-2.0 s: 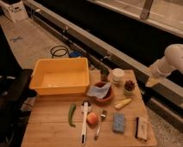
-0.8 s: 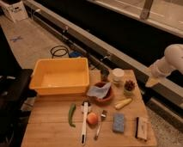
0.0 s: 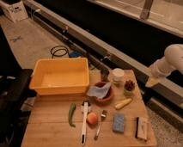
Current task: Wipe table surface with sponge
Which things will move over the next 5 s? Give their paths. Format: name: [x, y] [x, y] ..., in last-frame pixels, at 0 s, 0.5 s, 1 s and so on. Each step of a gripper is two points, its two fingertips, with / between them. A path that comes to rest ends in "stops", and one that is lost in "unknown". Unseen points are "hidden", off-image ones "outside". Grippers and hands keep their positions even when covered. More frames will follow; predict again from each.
robot's right gripper: [146, 87]/[146, 72] [146, 88]/[143, 72] [141, 96]/[129, 82] [143, 111]/[126, 99] [140, 111]/[122, 101] [132, 121]/[115, 114] [129, 127]/[112, 119] [128, 126]/[111, 119] [128, 126]/[111, 120] [126, 127]/[112, 122] [120, 125]/[117, 124]

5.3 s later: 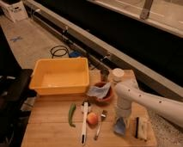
blue sponge: [120, 126] [125, 123] [122, 118] [117, 122] [124, 123] [129, 122] [123, 116] [119, 122] [119, 124] [124, 120] [126, 119]
robot's right gripper: [120, 126]/[119, 125] [125, 123]/[124, 122] [123, 119]/[121, 118] [117, 121]/[116, 121] [120, 128]/[118, 128] [129, 122]/[128, 121] [124, 117]/[123, 116] [116, 120]/[115, 119] [120, 128]/[119, 127] [128, 122]/[127, 121] [122, 117]/[121, 116]

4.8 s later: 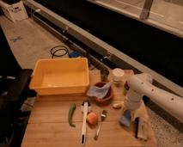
blue sponge: [126, 117] [125, 121] [124, 125] [123, 127] [119, 121] [114, 123] [119, 123] [123, 118] [121, 119] [118, 126] [120, 124]
robot's right gripper: [126, 118]/[125, 117] [117, 119]/[116, 118] [117, 127]/[116, 126] [124, 126]/[123, 125] [121, 120]/[120, 119] [112, 123]/[111, 122] [120, 125]/[119, 124] [124, 118]/[123, 118] [119, 117]/[118, 117] [116, 127]/[115, 127] [126, 128]/[125, 128]

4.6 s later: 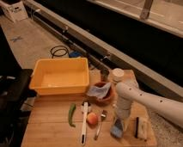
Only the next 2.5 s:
blue sponge: [118, 128] [121, 123] [124, 118] [125, 121] [127, 124] [128, 125]
robot's right gripper: [117, 128]/[116, 127] [127, 126]/[126, 126] [124, 118]/[123, 118] [115, 124]/[114, 123] [120, 129]/[119, 128] [129, 121]/[128, 121]

